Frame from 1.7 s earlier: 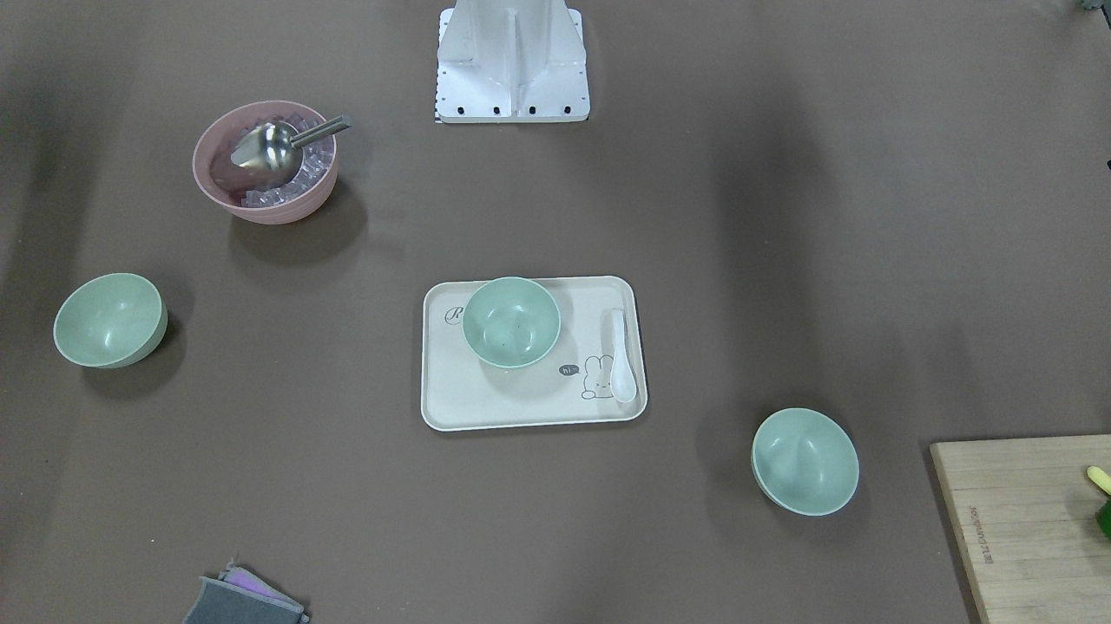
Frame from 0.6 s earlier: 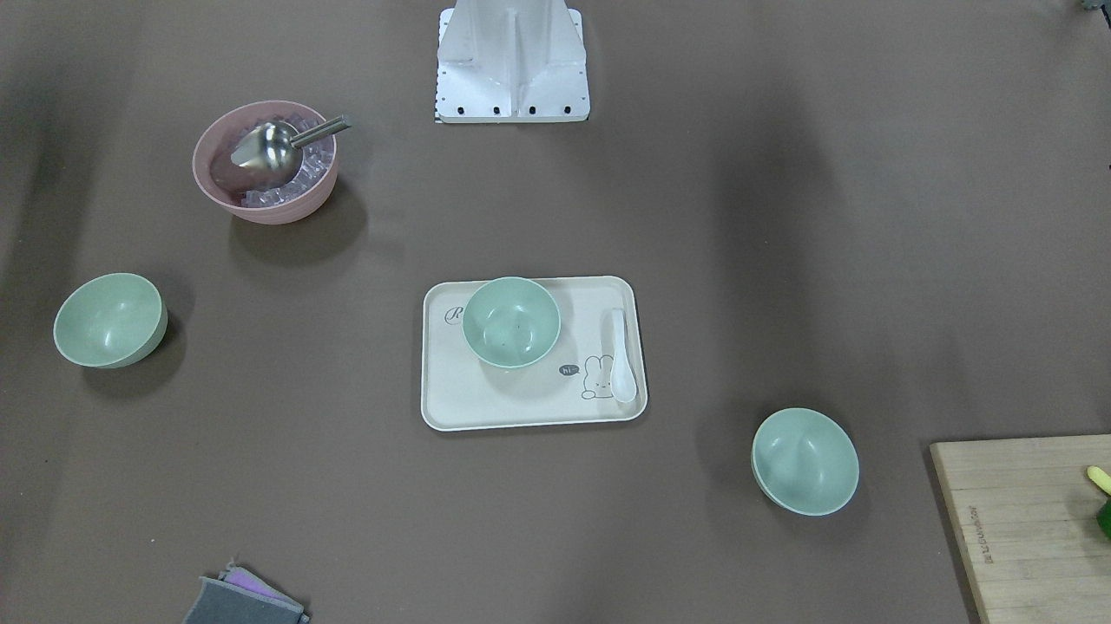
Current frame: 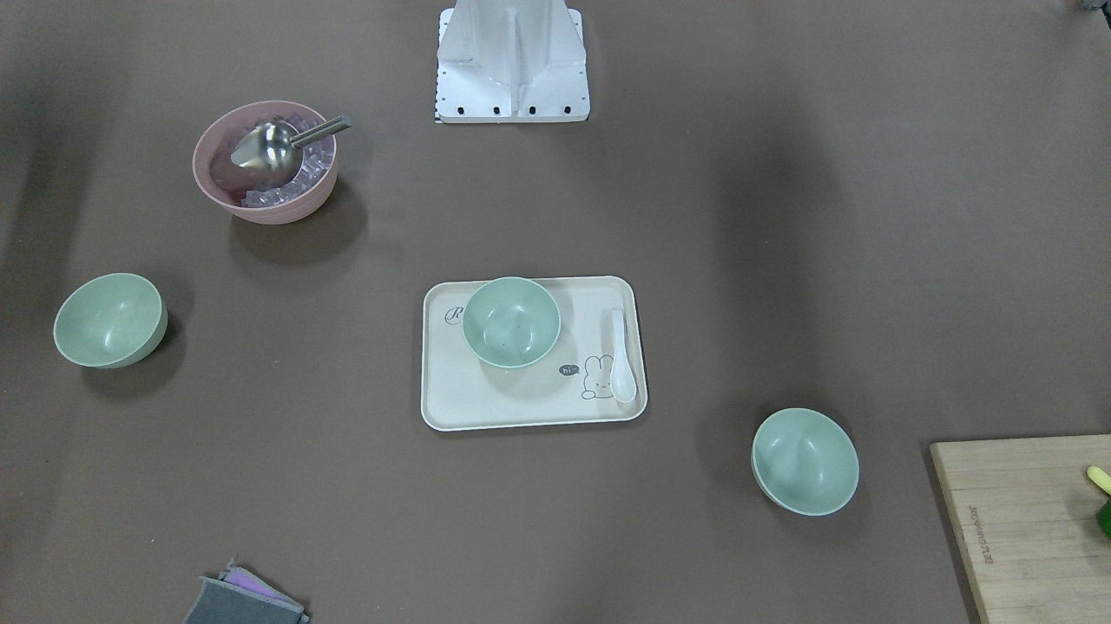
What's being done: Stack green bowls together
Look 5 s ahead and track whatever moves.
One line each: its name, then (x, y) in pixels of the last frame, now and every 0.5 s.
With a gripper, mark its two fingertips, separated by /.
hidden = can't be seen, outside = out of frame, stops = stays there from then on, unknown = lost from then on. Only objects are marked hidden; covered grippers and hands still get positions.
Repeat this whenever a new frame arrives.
robot's left gripper: outside outside outside (1044, 376)/(975, 360) (905, 410)/(848, 402) (865, 432)/(838, 429) (859, 443)/(840, 441) (850, 456)/(830, 454) (867, 468)/(848, 467) (858, 475)/(839, 474) (851, 474)/(832, 473)

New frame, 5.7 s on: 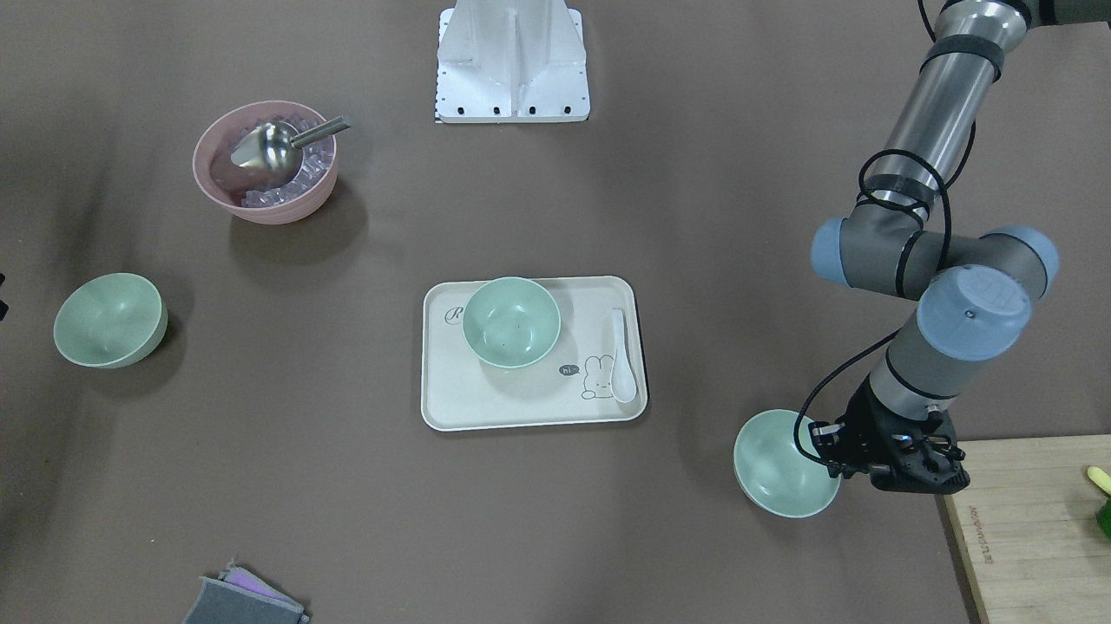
green bowl: (788, 463) (775, 458) (762, 454) (685, 405) (587, 343) (560, 336) (533, 330) (505, 323) (508, 320) (512, 318) (516, 316)
robot's left gripper: (842, 471)/(830, 471) (840, 472)/(834, 471) (823, 466)/(820, 466) (773, 407)/(770, 407) (639, 340)/(636, 341) (571, 329)/(568, 330) (561, 329)/(558, 329) (555, 319)/(552, 319) (568, 318)/(565, 318) stops

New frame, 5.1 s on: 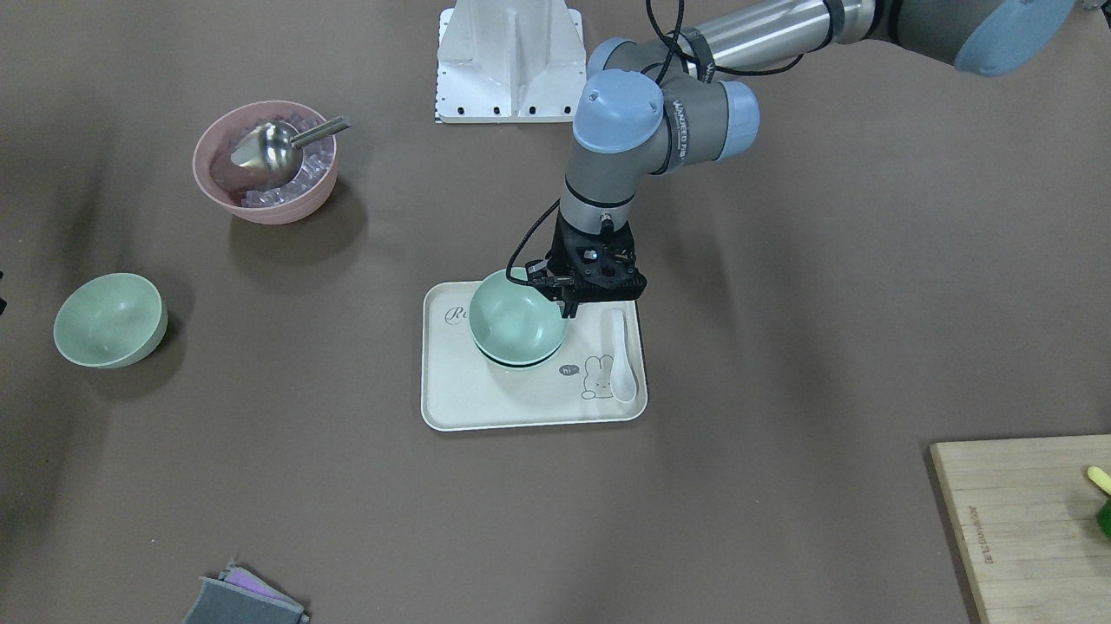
green bowl: (109, 321) (109, 321) (109, 321) (109, 321) (109, 321) (109, 321) (109, 321) (109, 321) (120, 324) (137, 329) (197, 340)
robot's left gripper: (569, 314)/(566, 314) (569, 313)/(567, 314) (567, 311)/(564, 311) (574, 303)/(546, 303) (691, 283)/(625, 273) (855, 278)/(784, 262) (895, 281)/(822, 265) (898, 282)/(825, 268) (898, 283)/(825, 269) (907, 285)/(833, 271) (1075, 278)/(993, 261)
robot's right gripper: (0, 312)/outside outside outside outside (9, 312)/outside (53, 308)/outside (84, 309)/(29, 311) (81, 315)/(52, 316) (78, 317)/(59, 318) (84, 324)/(81, 324) (140, 352)/(137, 352)

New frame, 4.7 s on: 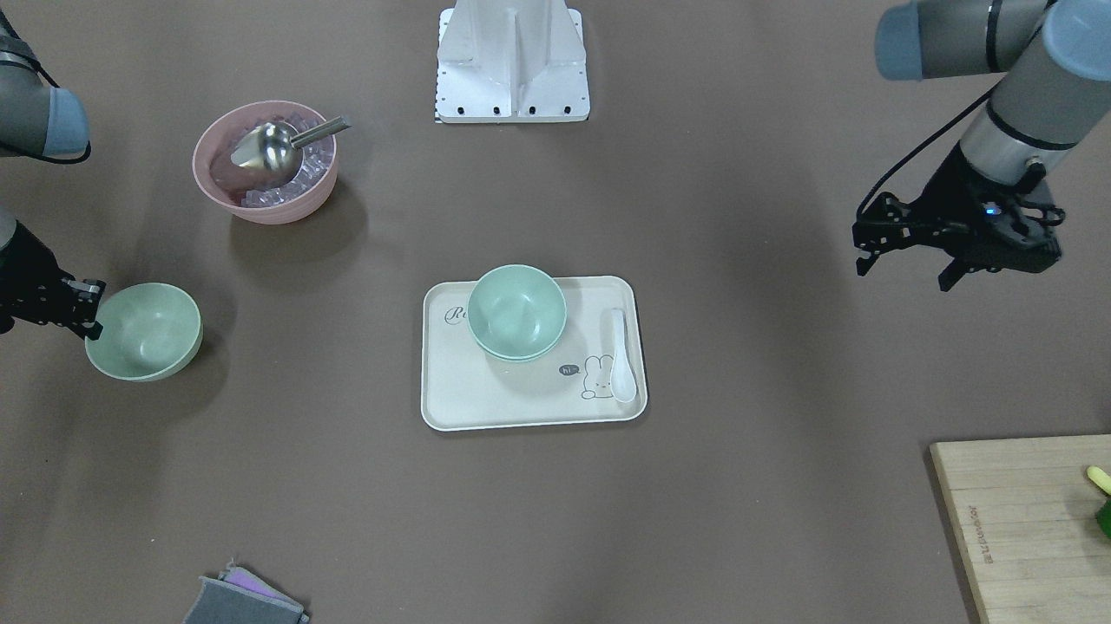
green bowl: (142, 331) (225, 345) (341, 317) (416, 304) (474, 298) (520, 294) (516, 299) (517, 302) stops
robot's left gripper: (939, 286)/(863, 271) outside/(1082, 261) outside outside outside stops
robot's right gripper: (97, 335)/(94, 335) (174, 348)/(171, 348) (293, 312)/(289, 312) (402, 279)/(399, 278) (469, 281)/(467, 280) (476, 280)/(473, 278) (471, 285)/(468, 284) (477, 295)/(474, 294) (475, 297)/(472, 296) (474, 299)/(469, 297) (477, 309)/(426, 300)

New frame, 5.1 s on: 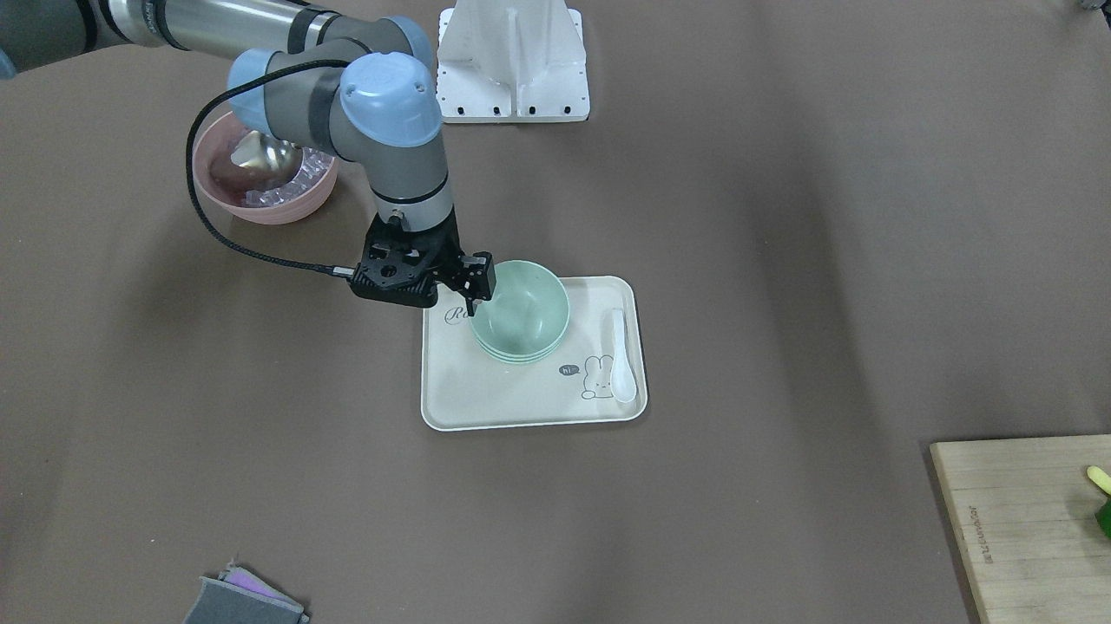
robot's right gripper: (468, 313)/(409, 303) (362, 340)/(289, 335) (180, 322)/(99, 323) outside outside outside stops

